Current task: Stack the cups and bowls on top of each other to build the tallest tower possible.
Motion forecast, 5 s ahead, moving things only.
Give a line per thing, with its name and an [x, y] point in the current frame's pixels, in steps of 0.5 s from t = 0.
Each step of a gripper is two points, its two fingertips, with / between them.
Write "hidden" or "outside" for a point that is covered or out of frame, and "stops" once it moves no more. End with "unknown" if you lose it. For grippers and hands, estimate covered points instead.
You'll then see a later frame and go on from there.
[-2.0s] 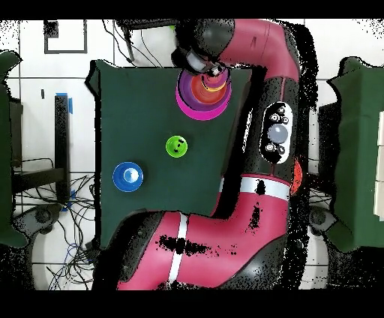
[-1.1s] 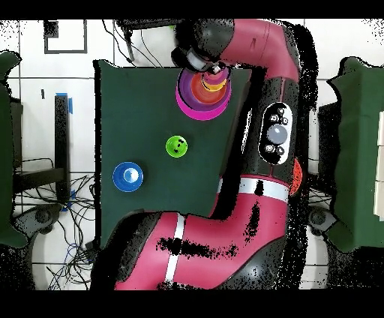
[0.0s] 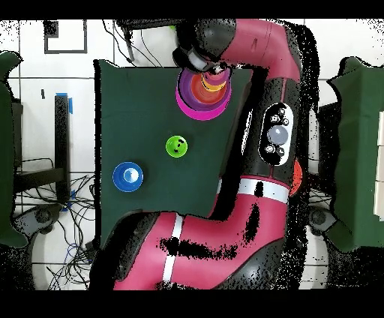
gripper: [211, 60]/[211, 60] [209, 60]/[209, 60] [207, 62]/[207, 62] [206, 61]/[206, 61] [208, 58]/[208, 58] [211, 58]/[211, 58] [211, 59]/[211, 59] [209, 65]/[209, 65] [209, 66]/[209, 66] [206, 61]/[215, 71] [206, 61]/[215, 72]

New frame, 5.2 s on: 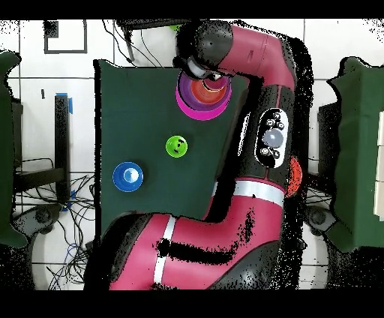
gripper: [206, 61]/[215, 71] [204, 59]/[213, 70] [203, 68]/[212, 79] [201, 78]/[210, 90] [198, 90]/[206, 101] [196, 96]/[204, 107] [191, 107]/[198, 118] [187, 122]/[195, 132] [182, 130]/[189, 141] [181, 132]/[188, 142] [188, 130]/[195, 140]

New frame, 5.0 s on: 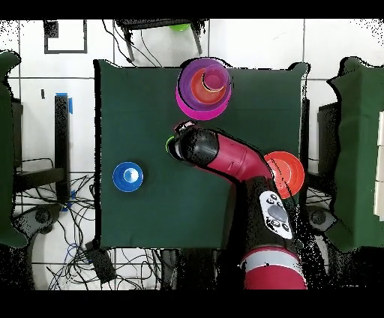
gripper: [188, 130]/[195, 140] [196, 129]/[203, 139] [191, 138]/[197, 148] [186, 146]/[192, 156] [186, 146]/[192, 156] [185, 145]/[191, 155] [181, 147]/[187, 156] [180, 147]/[186, 157] [179, 150]/[185, 159] [182, 154]/[182, 154] [183, 151]/[183, 151]

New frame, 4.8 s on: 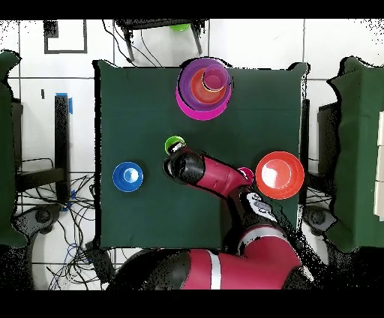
green plastic cup: [175, 146] [178, 138] [179, 130] [179, 116] [185, 87] [197, 55] [206, 25] hidden [220, 23] [230, 29] [239, 35]
gripper: [182, 153]/[182, 153] [186, 144]/[186, 144] [188, 137]/[188, 137] [190, 123]/[190, 123] [198, 95]/[198, 95] [207, 63]/[207, 63] [217, 34]/[217, 34] [224, 21]/[224, 21] [227, 32]/[227, 32] [236, 39]/[236, 39] [245, 48]/[245, 48]

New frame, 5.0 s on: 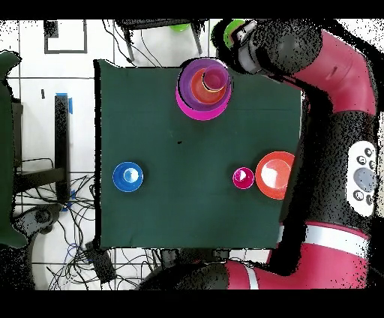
green plastic cup: [239, 35] [240, 52] [232, 67] [226, 68] [221, 65] [224, 63] [224, 62] [224, 64] stops
gripper: [245, 47]/[245, 47] [245, 63]/[245, 63] [237, 77]/[237, 77] [231, 79]/[231, 79] [227, 76]/[227, 76] [229, 73]/[229, 73] [230, 73]/[230, 73] [230, 74]/[230, 74] stops

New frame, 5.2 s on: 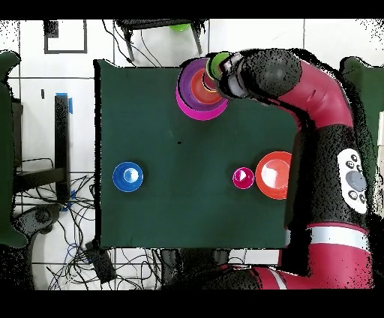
green plastic cup: [224, 66] [219, 64] [218, 63] [218, 64] [219, 65] [219, 65] [220, 66] [220, 67] [221, 69] [218, 75] [218, 76]
gripper: [229, 76]/[229, 76] [225, 74]/[225, 74] [224, 73]/[224, 73] [224, 74]/[224, 74] [225, 75]/[225, 75] [226, 75]/[226, 75] [227, 76]/[227, 76] [226, 77]/[226, 77] [227, 79]/[227, 79] [225, 71]/[231, 82] [225, 69]/[233, 81]

